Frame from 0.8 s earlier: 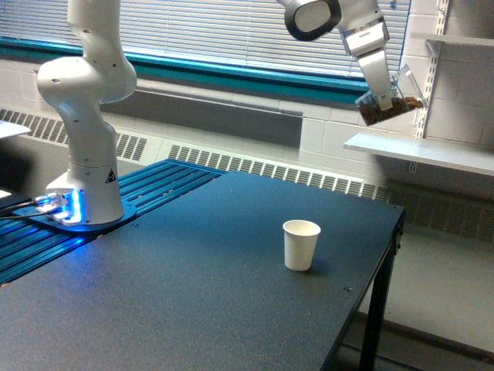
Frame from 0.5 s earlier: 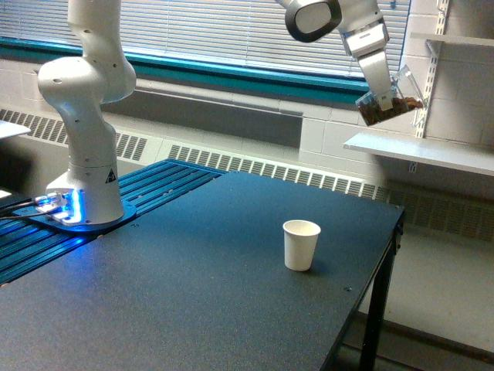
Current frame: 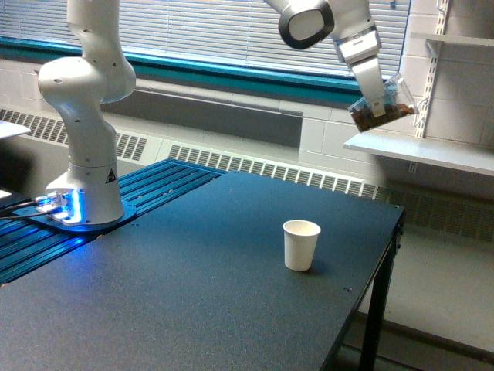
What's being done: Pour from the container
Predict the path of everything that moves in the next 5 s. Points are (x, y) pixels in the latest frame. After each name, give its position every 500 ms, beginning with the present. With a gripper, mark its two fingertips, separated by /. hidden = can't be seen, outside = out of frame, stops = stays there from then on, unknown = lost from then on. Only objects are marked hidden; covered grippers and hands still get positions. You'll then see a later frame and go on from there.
clear plastic container: (383, 106) (359, 118) (320, 143) (299, 158) (286, 168) (273, 179) (260, 189) (259, 192) (262, 191) stops
gripper: (379, 113)/(378, 112) (354, 127)/(354, 126) (318, 149)/(318, 148) (296, 165)/(296, 164) (282, 177)/(282, 176) (267, 187)/(267, 187) (258, 193)/(258, 193) (255, 197)/(256, 196) (259, 197)/(260, 197) stops

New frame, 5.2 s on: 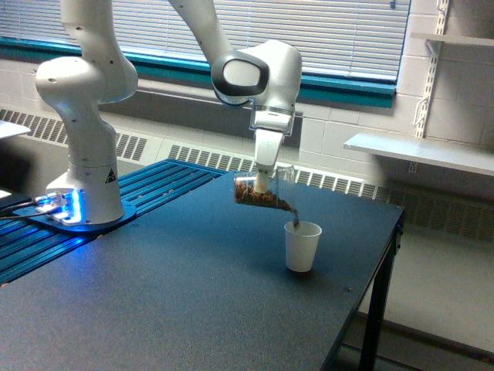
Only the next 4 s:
clear plastic container: (266, 188) (267, 185) (266, 185) (266, 183) (266, 182) (266, 180) (267, 177) (266, 173) (266, 169)
gripper: (261, 193)/(261, 193) (263, 191)/(263, 190) (262, 190)/(262, 189) (262, 187)/(261, 187) (262, 185)/(261, 185) (261, 183)/(260, 183) (262, 180)/(261, 180) (261, 175)/(260, 175) (261, 171)/(260, 171)

